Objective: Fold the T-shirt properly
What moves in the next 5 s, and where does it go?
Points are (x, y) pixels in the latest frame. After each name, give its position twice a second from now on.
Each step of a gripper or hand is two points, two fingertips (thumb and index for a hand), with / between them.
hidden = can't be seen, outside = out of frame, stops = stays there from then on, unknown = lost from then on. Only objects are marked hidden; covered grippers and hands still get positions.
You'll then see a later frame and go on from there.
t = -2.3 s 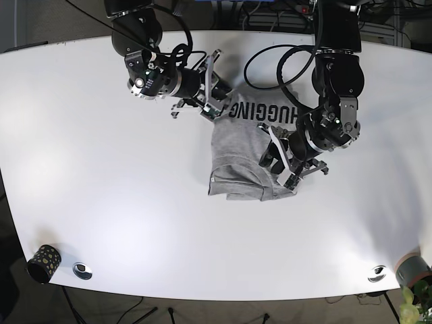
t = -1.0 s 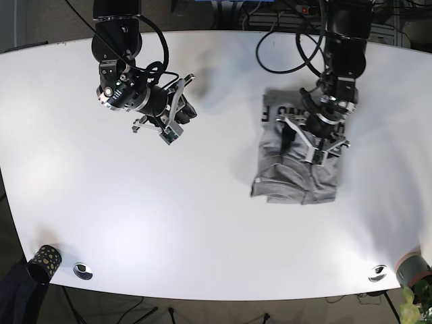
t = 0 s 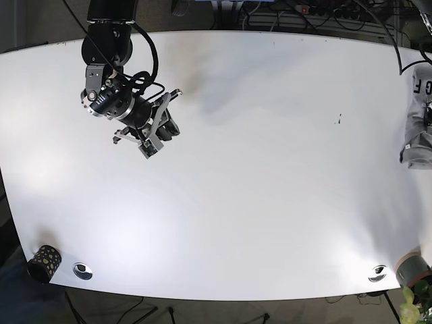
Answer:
dark blue T-shirt: (24, 297) (9, 269) (9, 255) (8, 242) (7, 230) (5, 223) (22, 217) (109, 217) (217, 207) (233, 180) (210, 174)
hand on the left: outside outside outside outside outside outside outside (3, 304)/(7, 292) (46, 177)/(58, 161) (108, 111)/(121, 106) (92, 121)/(109, 105)
hand on the right: outside outside outside outside outside outside outside outside outside (118, 260)/(130, 257) (102, 249)/(125, 252)
robot's left gripper: outside/(426, 114) outside (414, 174)/(390, 166) (348, 146)/(321, 141) (313, 83)/(286, 78) (311, 21)/(283, 17) outside outside outside outside (327, 16)/(299, 10)
robot's right gripper: (173, 134)/(168, 138) (169, 140)/(163, 143) (149, 155)/(142, 158) (124, 139)/(117, 141) (112, 92)/(106, 94) (120, 34)/(113, 35) outside (149, 2)/(144, 3) outside outside outside

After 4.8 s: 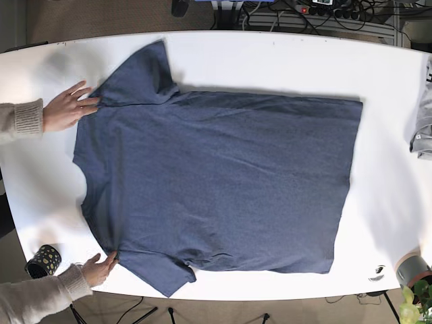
grey printed T-shirt: (424, 116) (424, 116) (424, 116) (424, 116) (424, 116) (424, 116) (424, 116) (424, 116) (424, 116) (424, 127) hidden
hand on the left: (86, 115)/(99, 109) (101, 131)/(125, 99) (84, 182)/(100, 155) outside outside outside outside outside outside outside outside
hand on the right: (99, 254)/(115, 252) (106, 240)/(140, 250) (84, 273)/(104, 269) outside outside outside outside (332, 297)/(346, 294) outside outside outside
robot's left gripper: (323, 4)/outside (326, 29)/(298, 25) (332, 48)/(298, 46) (334, 61)/(300, 58) (333, 68)/(299, 65) (333, 79)/(300, 77) (348, 88)/(315, 87) (363, 93)/(333, 97) (366, 86)/(339, 92) (359, 93)/(333, 98) (341, 93)/(335, 94)
robot's right gripper: outside (118, 18)/(112, 20) (121, 40)/(105, 42) (119, 57)/(102, 58) (114, 60)/(98, 58) (122, 62)/(107, 59) (145, 62)/(130, 60) (134, 59)/(133, 59) (132, 61)/(131, 61) stops

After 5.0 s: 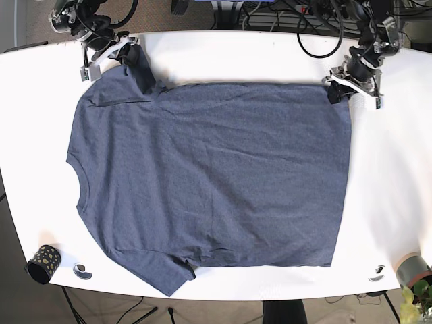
dark blue T-shirt: (206, 171) (206, 172) (209, 155) (208, 145) (208, 155) (210, 167) (212, 172) (215, 177) stops
robot's left gripper: (341, 93)/(335, 94) (338, 98)/(337, 99) (350, 77)/(348, 77) (351, 82)/(349, 82) (336, 129)/(334, 128) (343, 157)/(341, 156) (350, 179)/(348, 179) (353, 185)/(350, 185) (380, 186)/(352, 183) (385, 159)/(358, 154) (386, 156)/(358, 150)
robot's right gripper: (131, 62)/(131, 62) (126, 69)/(126, 69) (118, 44)/(118, 44) (112, 54)/(111, 54) (109, 94)/(108, 94) (113, 129)/(112, 129) (112, 150)/(112, 150) (131, 164)/(129, 165) (111, 156)/(86, 162) (96, 122)/(73, 125) (99, 114)/(77, 116)

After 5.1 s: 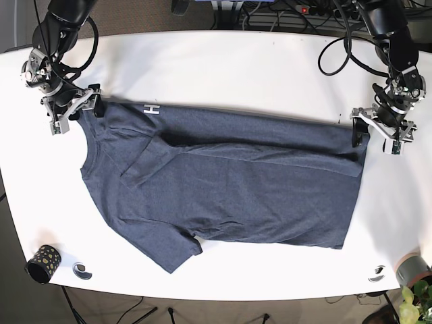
dark blue T-shirt: (215, 178) (215, 178) (215, 178) (216, 175) (221, 157) (226, 131) (227, 126) stops
robot's left gripper: (385, 155)/(357, 150) (376, 154)/(350, 148) (359, 152)/(348, 149) (353, 141)/(352, 141) (361, 117)/(360, 117) (367, 91)/(366, 91) (376, 94)/(358, 86) (403, 124)/(381, 119) (408, 129)/(385, 123) (403, 127)/(381, 121) (423, 154)/(395, 157)
robot's right gripper: (99, 115)/(77, 116) (100, 117)/(82, 117) (99, 117)/(86, 117) (96, 118)/(89, 118) (94, 104)/(91, 104) (99, 74)/(91, 76) (104, 77)/(80, 83) (112, 129)/(81, 136) (108, 173)/(81, 175) (128, 184)/(106, 185) (146, 187)/(124, 188)

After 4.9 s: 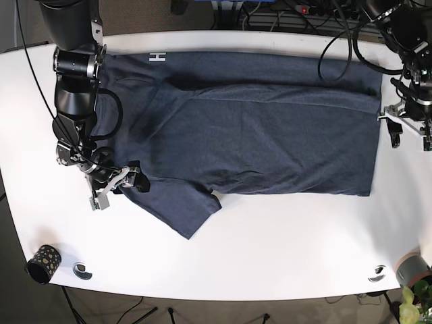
dark blue T-shirt: (227, 126) (227, 126) (227, 126) (227, 126) (227, 127) (228, 126) (230, 117) (230, 106) (228, 96) stops
robot's left gripper: (421, 148)/(398, 148) (405, 172)/(377, 180) (381, 182)/(354, 186) (367, 186)/(360, 187) (366, 187)/(365, 187) (367, 184)/(366, 184) (384, 171)/(383, 171) (381, 144)/(380, 144) (384, 120)/(383, 120) (398, 115)/(371, 112) (386, 115)/(362, 112)
robot's right gripper: (145, 187)/(123, 188) (138, 186)/(130, 186) (137, 185)/(130, 185) (137, 185)/(131, 186) (133, 191)/(133, 191) (128, 188)/(127, 188) (114, 177)/(113, 178) (104, 144)/(103, 144) (109, 113)/(107, 114) (124, 111)/(99, 117) (145, 147)/(121, 155)

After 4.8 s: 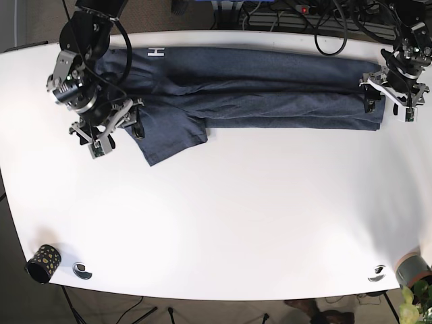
dark blue T-shirt: (228, 94) (228, 94) (228, 93) (228, 92) (228, 91) (229, 89) (227, 88) (225, 87) (225, 87) (229, 106) (233, 124)
robot's left gripper: (394, 116)/(369, 113) (384, 106)/(361, 103) (383, 104)/(360, 103) (383, 105)/(361, 104) (384, 109)/(361, 107) (385, 109)/(361, 107) (387, 116)/(363, 114) (392, 130)/(368, 128) (366, 126)/(341, 119) (363, 127)/(341, 123) (375, 150)/(354, 148)
robot's right gripper: (137, 140)/(111, 148) (156, 148)/(134, 155) (166, 147)/(145, 155) (159, 149)/(158, 149) (156, 138)/(155, 139) (140, 103)/(139, 103) (117, 83)/(109, 84) (121, 84)/(100, 89) (141, 83)/(121, 88) (139, 108)/(120, 111) (143, 137)/(125, 139)

